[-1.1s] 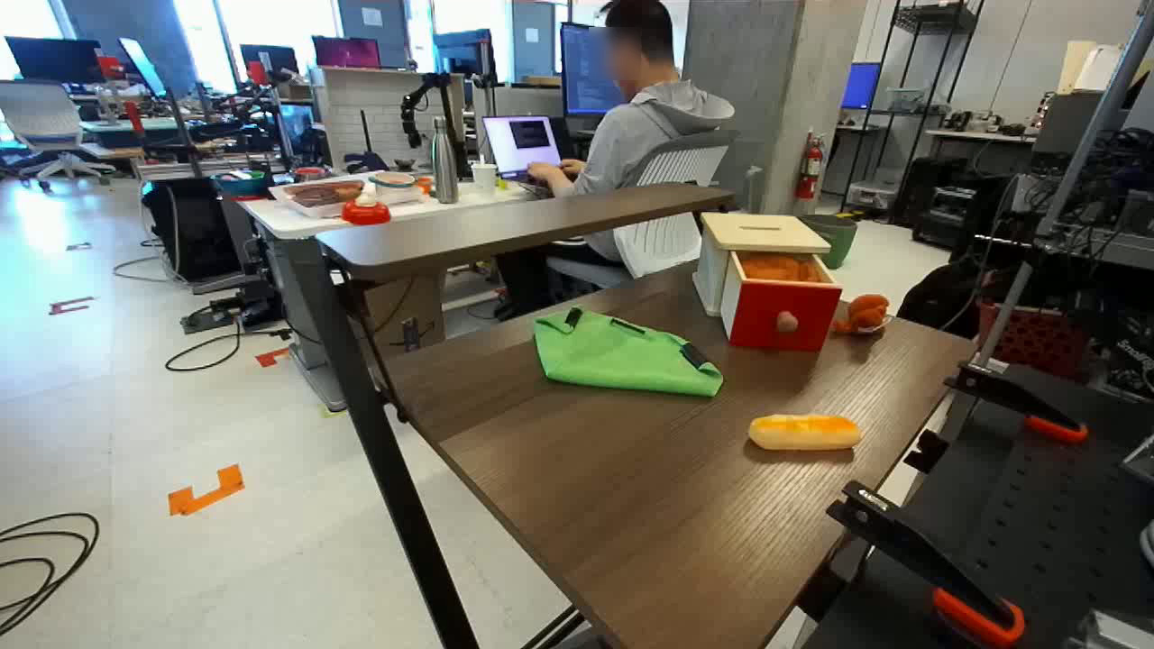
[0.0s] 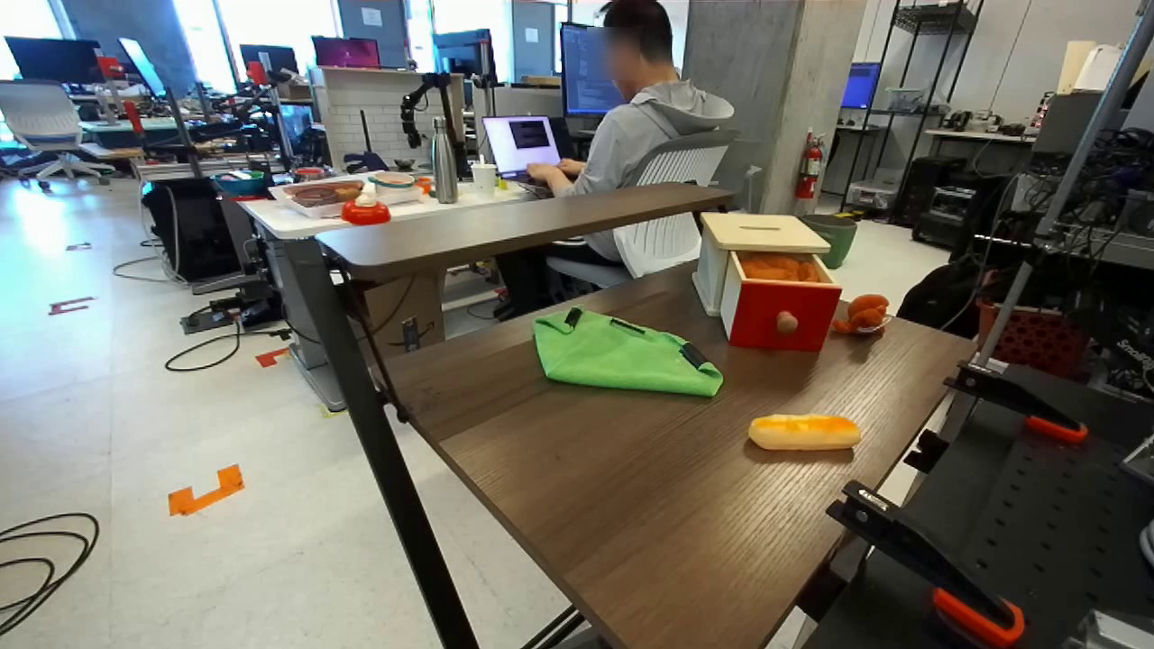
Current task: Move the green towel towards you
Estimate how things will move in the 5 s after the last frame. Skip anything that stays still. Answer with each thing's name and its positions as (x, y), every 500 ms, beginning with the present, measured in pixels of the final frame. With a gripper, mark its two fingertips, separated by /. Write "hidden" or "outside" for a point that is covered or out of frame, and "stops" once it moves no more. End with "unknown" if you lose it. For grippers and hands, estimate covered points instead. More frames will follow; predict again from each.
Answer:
green towel: (620, 355) (620, 355) (620, 355) (620, 355) (620, 355) (620, 355) (620, 355) (620, 356) (625, 362) (645, 381) (676, 405)
toy bread roll: (804, 433) (804, 433) (804, 433) (804, 433) (804, 433) (804, 433) (804, 433) (804, 433) (804, 433) (811, 435) (834, 441)
gripper: outside (764, 98)/(679, 102) (731, 178)/(659, 188) (697, 243)/(630, 254) (689, 282)/(625, 294) (683, 297)/(622, 310) (658, 318)/(598, 333) (646, 339)/(588, 356) (647, 348)/(588, 366) (663, 377)/(605, 403) (701, 406)/(646, 445)

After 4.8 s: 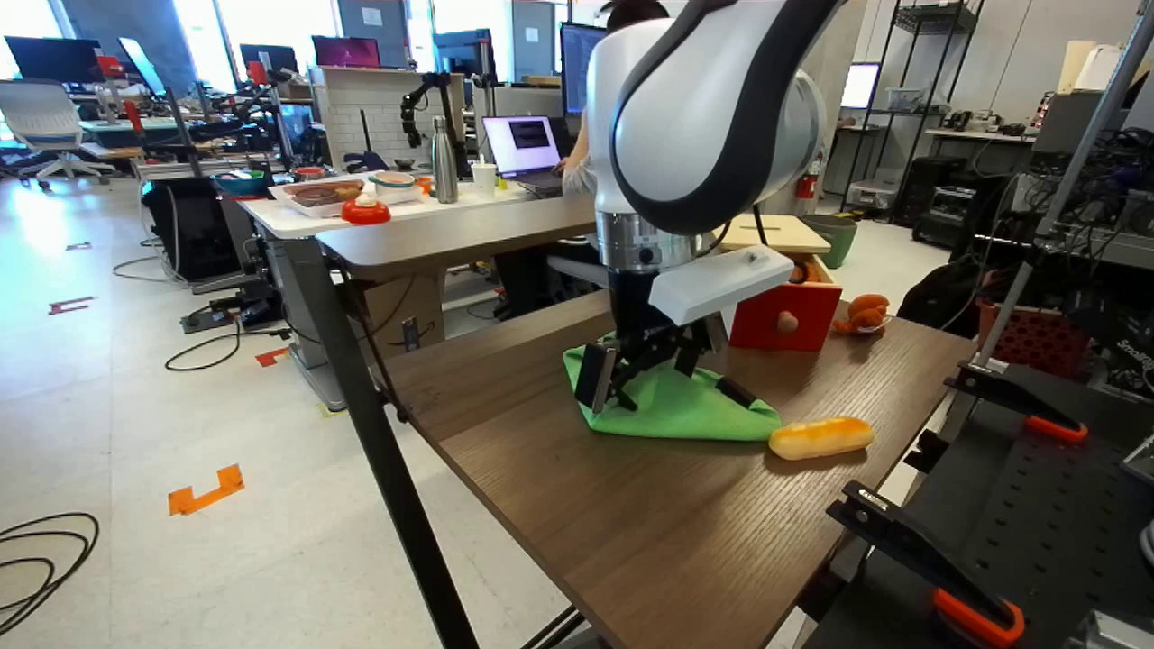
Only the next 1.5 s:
green towel: (664, 397) (694, 417) (720, 434) (712, 434)
toy bread roll: (820, 438) (854, 445) (884, 451) (884, 451)
gripper: (684, 397)/(627, 431) (726, 418)/(677, 466) (740, 424)/(693, 475) (716, 374)/(661, 421)

